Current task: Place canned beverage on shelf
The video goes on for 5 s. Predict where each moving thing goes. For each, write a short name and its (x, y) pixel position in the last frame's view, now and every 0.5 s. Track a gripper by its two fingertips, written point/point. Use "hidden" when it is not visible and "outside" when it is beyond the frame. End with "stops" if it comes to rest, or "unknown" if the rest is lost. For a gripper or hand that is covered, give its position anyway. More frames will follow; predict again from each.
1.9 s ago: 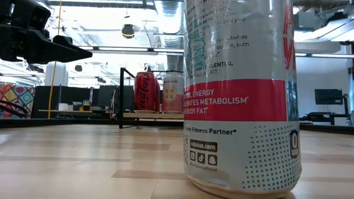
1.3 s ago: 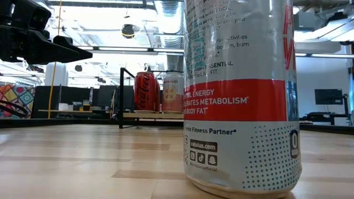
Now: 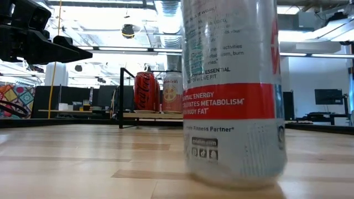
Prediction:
white and red Celsius Peach Vibe can: (232, 90) (232, 29) (245, 64) (241, 80) (234, 85) (237, 86) (235, 86) (233, 87) stops
robot's right gripper: outside outside (245, 53)/(256, 54) (232, 59)/(246, 62) (226, 66)/(240, 69) (228, 69)/(242, 71) (225, 69)/(238, 71) (225, 69)/(238, 71) (222, 73)/(235, 74) stops

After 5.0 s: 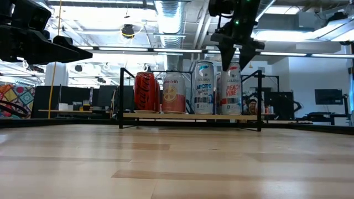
robot's right gripper: (222, 74)/(237, 75) (222, 67)/(237, 68) (217, 53)/(230, 55) (217, 54)/(218, 54) (227, 75)/(227, 75) (226, 77)/(227, 77) (227, 78)/(227, 78) (227, 78)/(227, 78) (229, 65)/(230, 65) (252, 20)/(252, 21) (268, 45)/(267, 45)

